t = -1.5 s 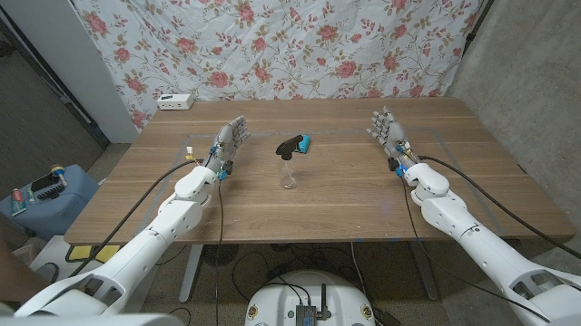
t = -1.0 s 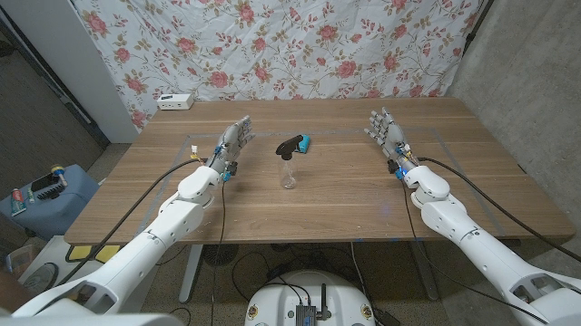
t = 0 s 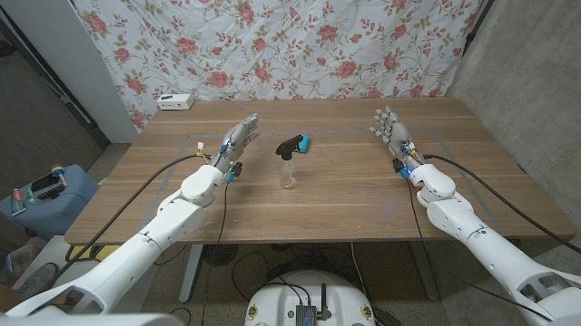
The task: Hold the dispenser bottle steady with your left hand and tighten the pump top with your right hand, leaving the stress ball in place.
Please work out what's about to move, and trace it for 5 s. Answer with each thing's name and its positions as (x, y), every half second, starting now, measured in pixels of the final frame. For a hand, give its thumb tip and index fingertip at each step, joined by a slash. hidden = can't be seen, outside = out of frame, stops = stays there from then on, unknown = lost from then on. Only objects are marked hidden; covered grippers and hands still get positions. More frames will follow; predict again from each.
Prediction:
left hand: (260, 133)/(257, 114) (257, 135)/(256, 116) (255, 137)/(255, 118) (256, 139)/(255, 120) (255, 143)/(254, 124) (258, 147)/(257, 129) (264, 152)/(263, 134) (271, 158)/(269, 138) (277, 163)/(275, 143) (283, 168)/(280, 147) (287, 171)/(284, 149)

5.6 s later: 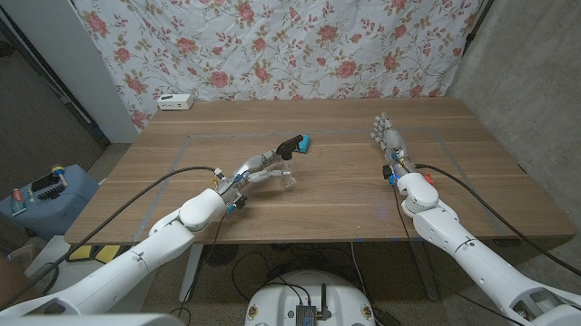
clear spray bottle with black pump top: (289, 162) (289, 162) (289, 162) (289, 162) (290, 162) (294, 161) (296, 159) (297, 155) (298, 150) (301, 144) (306, 139)
left hand: (290, 173)/(287, 152) (293, 175)/(290, 156) (294, 176)/(292, 160) (295, 178)/(293, 161) (296, 177)/(295, 161) (297, 174)/(296, 159) (299, 172)/(298, 157) (300, 168)/(299, 152) (301, 164)/(299, 148) (304, 159)/(302, 143) (309, 154)/(306, 139)

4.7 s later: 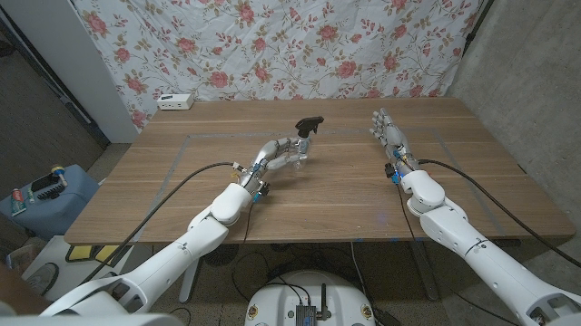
clear spray bottle with black pump top: (303, 142) (308, 138) (312, 134) (318, 130) (325, 127) (331, 125) (333, 124) (336, 124) (339, 123) stops
left hand: (306, 157)/(304, 141) (310, 152)/(308, 137) (315, 149)/(312, 133) (321, 145)/(318, 130) (328, 142)/(325, 127) (333, 140)/(330, 125) (336, 139)/(333, 124) (339, 139)/(336, 124) stops
right hand: (370, 129)/(375, 112) (369, 126)/(374, 109) (369, 121)/(371, 104) (369, 116)/(368, 99) (371, 112)/(365, 96) (370, 110)/(363, 96) (363, 108)/(361, 94) (356, 105)/(360, 92) (352, 107)/(356, 91) (351, 112)/(353, 91) (351, 115)/(350, 94)

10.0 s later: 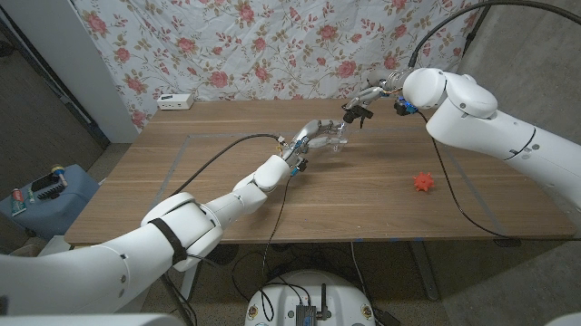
right hand: (345, 108)/(355, 101) (345, 107)/(356, 101) (346, 107)/(358, 101) (345, 107)/(358, 101) (346, 106)/(358, 98) (348, 104)/(360, 94) (350, 102)/(361, 90) (354, 102)/(360, 90) (358, 104)/(358, 90) (362, 105)/(357, 91) (371, 107)/(359, 94)

